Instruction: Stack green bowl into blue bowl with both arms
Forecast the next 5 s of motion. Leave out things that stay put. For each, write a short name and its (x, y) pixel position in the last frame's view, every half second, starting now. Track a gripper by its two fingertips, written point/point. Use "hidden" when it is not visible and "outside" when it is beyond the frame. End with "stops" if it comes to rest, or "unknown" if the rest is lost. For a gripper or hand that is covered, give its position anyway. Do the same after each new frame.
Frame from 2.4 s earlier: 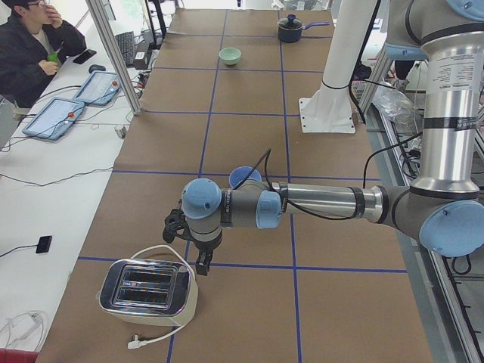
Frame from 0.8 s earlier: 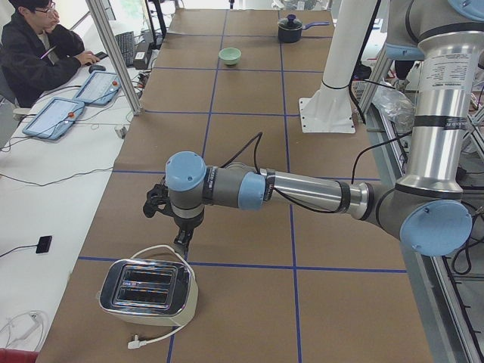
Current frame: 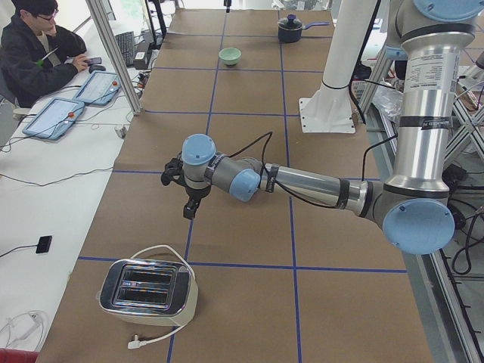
blue bowl: hidden (245, 179) hidden hidden hidden (229, 121) (234, 115) (240, 107) stops
robot's left gripper: (195, 213)/(206, 192) (222, 196)/(229, 176) (236, 194)/(241, 179) (238, 190)/(239, 187) (238, 174)/(238, 173) (229, 137)/(229, 136) (233, 116)/(233, 116) (239, 116)/(240, 115) (242, 115)/(242, 115) (241, 115)/(241, 114) (235, 114)/(236, 104)

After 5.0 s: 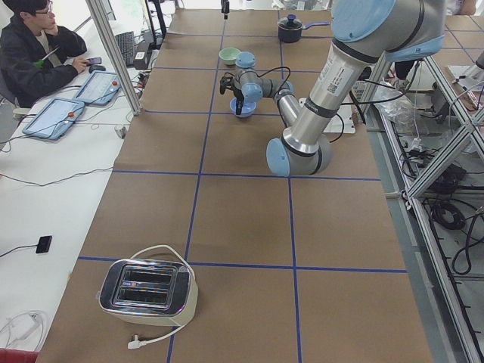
green bowl: (230, 56) (230, 56) (230, 56) (230, 56) (230, 56) (230, 56) (231, 57) (226, 54) (223, 66) (226, 78) (233, 88)
robot's left gripper: (236, 114)/(237, 105) (216, 130)/(219, 115) (185, 171)/(195, 156) (171, 244)/(189, 221) (181, 276)/(195, 246) (183, 275)/(195, 245) (186, 281)/(198, 250) (188, 279)/(198, 249) (189, 277)/(197, 246) stops
robot's right gripper: (227, 21)/(224, 15) (226, 23)/(224, 17) (226, 29)/(224, 23) (228, 35)/(224, 29) (229, 47)/(226, 40) (230, 56)/(227, 50) (229, 55)/(229, 54) (226, 52)/(226, 52) (222, 59)/(222, 58) (230, 81)/(230, 81) (240, 95)/(240, 94)

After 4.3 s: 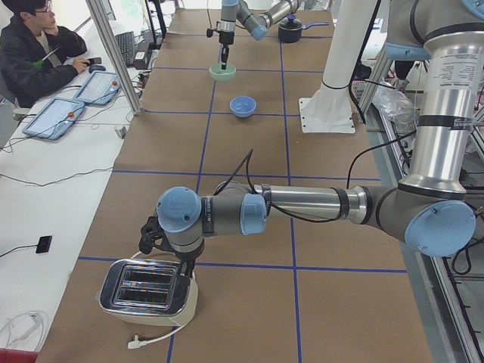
green bowl: (222, 73) (229, 83) (236, 93) (242, 102) stops
robot's left gripper: (188, 276)/(196, 245) (188, 276)/(196, 245) (189, 276)/(196, 245) (188, 276)/(196, 245) (189, 276)/(196, 245) (189, 276)/(197, 245) (190, 276)/(196, 245) (190, 268)/(193, 238) (195, 259)/(200, 231) (200, 259)/(204, 232) (207, 265)/(210, 237)
robot's right gripper: (224, 70)/(224, 69) (236, 89)/(236, 89) (242, 97)/(242, 97) (243, 98)/(243, 97) (243, 98)/(243, 97) (242, 98)/(243, 94) (232, 89)/(234, 81) (215, 61)/(216, 54) (210, 32)/(210, 25) (225, 11)/(224, 5) (242, 8)/(241, 1)

